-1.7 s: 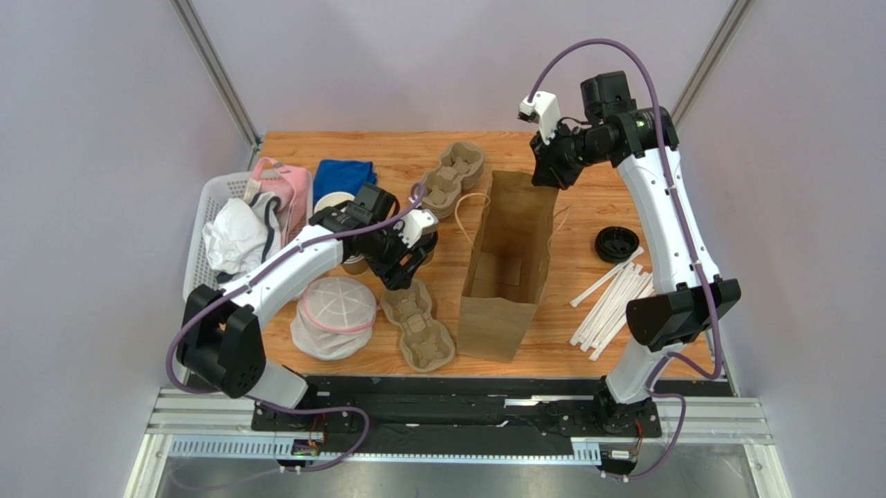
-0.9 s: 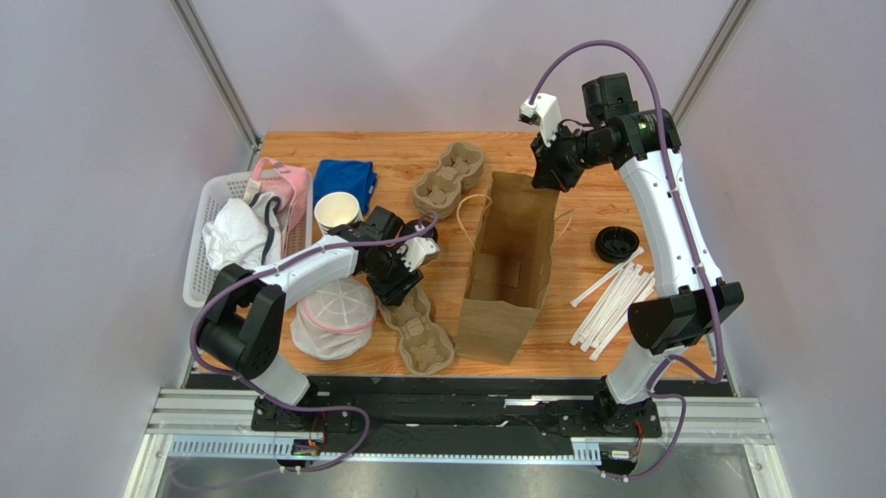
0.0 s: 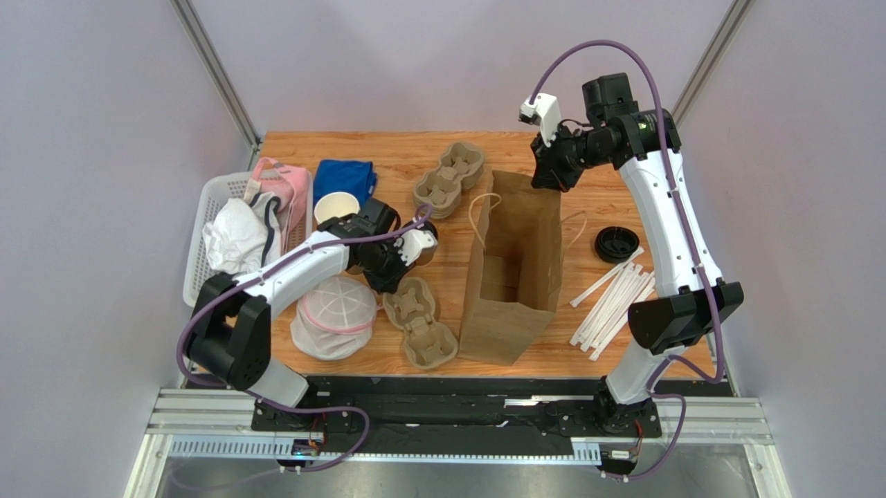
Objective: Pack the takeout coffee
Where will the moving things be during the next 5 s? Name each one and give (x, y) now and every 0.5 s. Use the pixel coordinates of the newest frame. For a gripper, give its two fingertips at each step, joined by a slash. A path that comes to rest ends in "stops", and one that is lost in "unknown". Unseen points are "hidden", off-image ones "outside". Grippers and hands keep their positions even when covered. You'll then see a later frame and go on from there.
brown paper bag: (511, 268) (510, 270) (505, 274) (499, 277) (486, 269) (482, 266) (474, 268) (471, 292) (459, 305) (458, 310) (456, 314)
cardboard cup carrier: (419, 322) (395, 229) (402, 129) (487, 138) (494, 186) (493, 230) (475, 272) (463, 315) (452, 337) stops
robot's left gripper: (394, 291)/(394, 291) (377, 230)/(377, 230) (332, 93)/(332, 93) (430, 95)/(430, 95) (461, 146)/(461, 146) (478, 198)/(478, 198) (474, 238)/(474, 238) (472, 268)/(472, 268) (460, 291)/(460, 291) (462, 299)/(462, 299) (463, 299)/(463, 299)
robot's right gripper: (535, 184)/(535, 184) (534, 187)/(534, 186) (528, 190)/(529, 189) (522, 186)/(522, 186) (521, 182)/(522, 182) (516, 187)/(516, 186) (515, 197)/(515, 197) (500, 216)/(500, 215) (493, 228)/(493, 227) (491, 235)/(491, 234) (491, 238)/(492, 237)

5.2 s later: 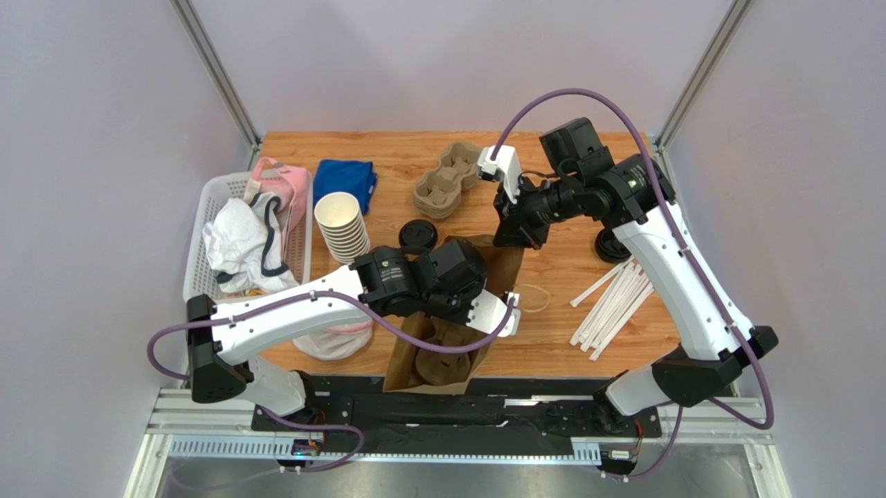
robot's right gripper: (495, 243)/(496, 242) (501, 244)/(502, 243) (503, 248)/(503, 248) (510, 250)/(510, 249) (511, 258)/(511, 257) (505, 252)/(506, 251) (502, 252)/(502, 251) (498, 256)/(499, 255) stops

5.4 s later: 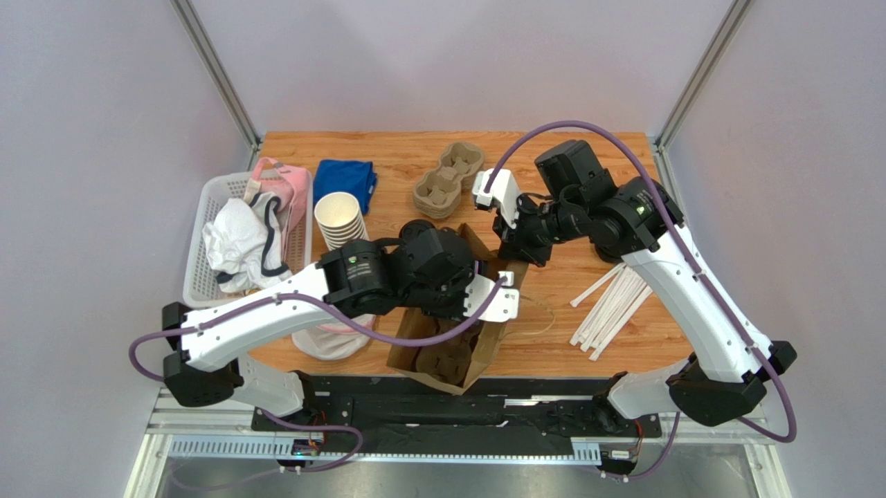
brown paper bag: (458, 308) (464, 311) (465, 315) (465, 314) (468, 290) (468, 289) (468, 289) (468, 289) (468, 289) (468, 289) (476, 282)
cardboard cup carrier: (451, 339) (457, 336) (457, 337) (457, 336) (460, 320) (460, 320) (460, 320) (460, 320) (460, 320) (460, 320) (469, 312)
robot's left gripper: (463, 275)/(460, 301) (447, 237)/(453, 273) (388, 173)/(419, 210) (404, 210)/(428, 241) (406, 209)/(429, 237) (383, 195)/(411, 224) (380, 214)/(407, 238) (388, 208)/(418, 223) (398, 207)/(428, 223) (403, 206)/(434, 221) (405, 205)/(435, 221)
robot's right gripper: (500, 256)/(500, 255) (512, 262)/(512, 261) (518, 264)/(518, 263) (522, 264)/(523, 263) (520, 237)/(537, 204) (505, 197)/(522, 153) (478, 224)/(468, 177) (480, 216)/(481, 171) (512, 202)/(516, 183) (503, 211)/(516, 177) (514, 214)/(518, 204)

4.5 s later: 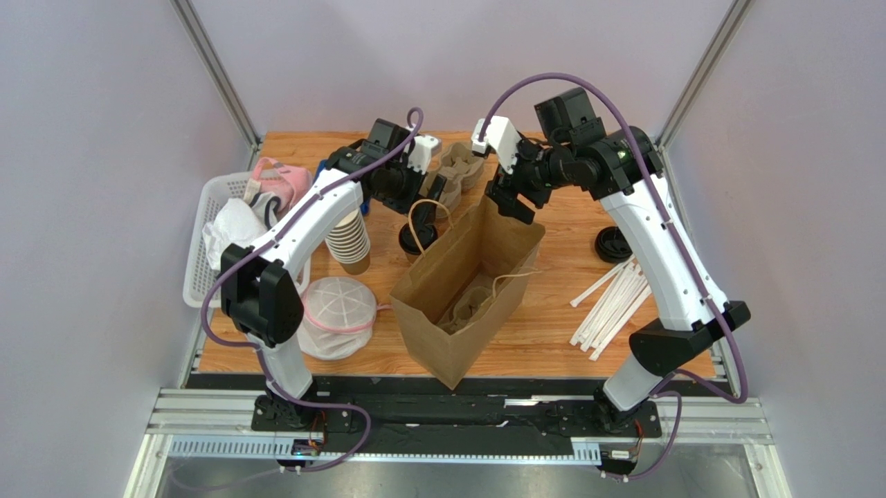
brown paper bag: (468, 289) (477, 281) (490, 280) (498, 283) (498, 285) (498, 285) (498, 285) (498, 285) (497, 286) (495, 289) (491, 291)
cardboard cup carrier: (460, 320) (469, 311) (482, 307) (487, 309) (487, 310) (487, 310) (487, 310) (487, 312) (487, 315) (485, 318) (481, 320)
coffee cup with black lid: (418, 242) (418, 242) (418, 242) (418, 242) (418, 242) (418, 242) (418, 242) (416, 247) (410, 227) (410, 172) (451, 198)
robot's left gripper: (403, 205)/(434, 220) (405, 206)/(436, 222) (408, 210)/(438, 227) (406, 217)/(436, 236) (405, 225)/(433, 244) (406, 228)/(433, 247) (408, 229)/(432, 247) (409, 229)/(431, 247) (397, 224)/(419, 244) (382, 143)/(409, 167) (421, 157)/(437, 199)
robot's right gripper: (502, 212)/(515, 178) (517, 210)/(519, 206) (547, 208)/(547, 207) (550, 218)/(550, 217) (551, 217)/(551, 217) (551, 217)/(552, 217) (551, 217)/(552, 217) (550, 218)/(551, 217) (547, 219)/(548, 218) (544, 222)/(545, 221) (541, 224)/(541, 224)

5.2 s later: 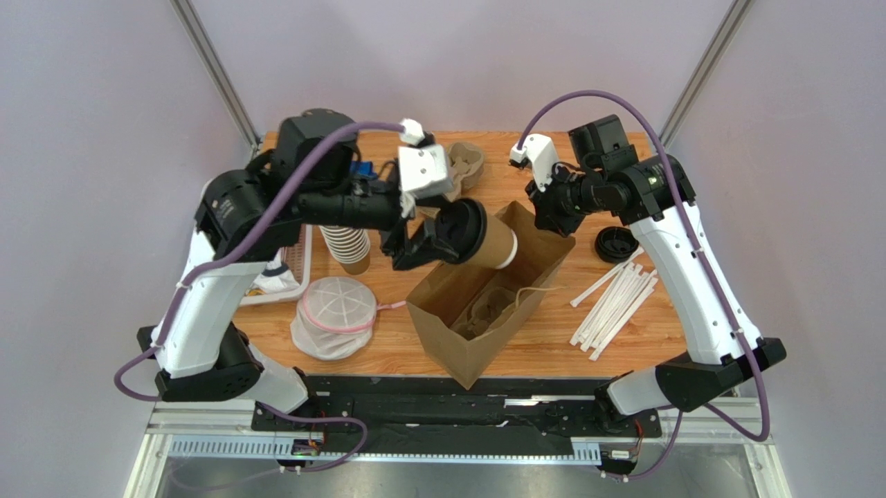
brown paper bag: (489, 292) (490, 302) (482, 308) (481, 308) (486, 307) (488, 298) (477, 278) (467, 285) (463, 290) (458, 290) (455, 295)
cardboard cup carrier: (479, 321) (478, 330) (471, 331) (471, 330) (475, 327) (477, 316) (472, 289) (465, 281) (463, 283) (459, 287) (456, 291)
coffee cup with black lid: (479, 237) (488, 274) (494, 290) hidden hidden hidden hidden hidden hidden hidden hidden
robot's left gripper: (452, 207)/(459, 253) (478, 241)/(482, 284) (486, 266)/(486, 306) (473, 285)/(470, 323) (476, 289)/(469, 328) (467, 280)/(463, 318) (444, 255)/(450, 293) (437, 256)/(446, 292) (443, 271)/(445, 306) (459, 256)/(460, 291) (454, 264)/(451, 299)
robot's right gripper: (539, 225)/(539, 224) (541, 245)/(542, 244) (535, 252)/(536, 252) (534, 278)/(555, 249) (517, 254)/(534, 215) (499, 249)/(499, 247) (503, 242)/(503, 241) (501, 249)/(502, 249) (499, 258)/(499, 257) (490, 262)/(490, 262) (490, 261)/(490, 260)

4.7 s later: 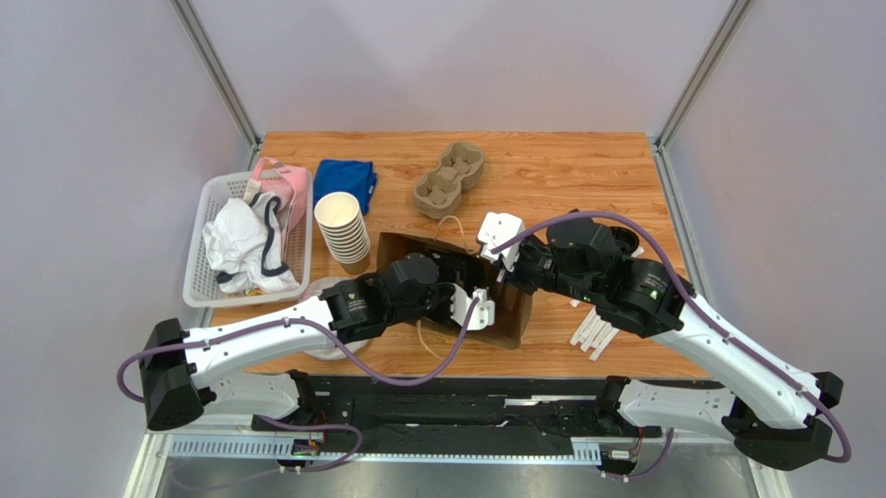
brown paper bag: (455, 290) (454, 299) (450, 306) (449, 299) (454, 278) (462, 258) (467, 251) (469, 249) (465, 252) (461, 259) (458, 268)
cardboard cup carrier: (457, 288) (456, 293) (453, 299) (452, 295) (455, 283) (461, 272) (465, 269) (466, 269) (463, 273) (459, 281) (457, 293)
robot's left gripper: (459, 258)/(459, 292) (456, 266)/(451, 301) (465, 268)/(459, 301) (465, 269)/(459, 301) (472, 265)/(465, 298) (475, 261)/(467, 292) (479, 258)/(470, 288) (479, 255)/(471, 285) (476, 252)/(466, 288) (471, 256)/(460, 294) (473, 246)/(464, 286)
robot's right gripper: (490, 258)/(490, 258) (485, 265)/(485, 264) (482, 265)/(482, 265) (480, 267)/(480, 266) (484, 261)/(484, 261) (495, 231)/(496, 230) (500, 219)/(500, 218) (500, 216)/(500, 215) (498, 216)/(498, 216) (493, 218)/(493, 218) (488, 218)/(488, 217)

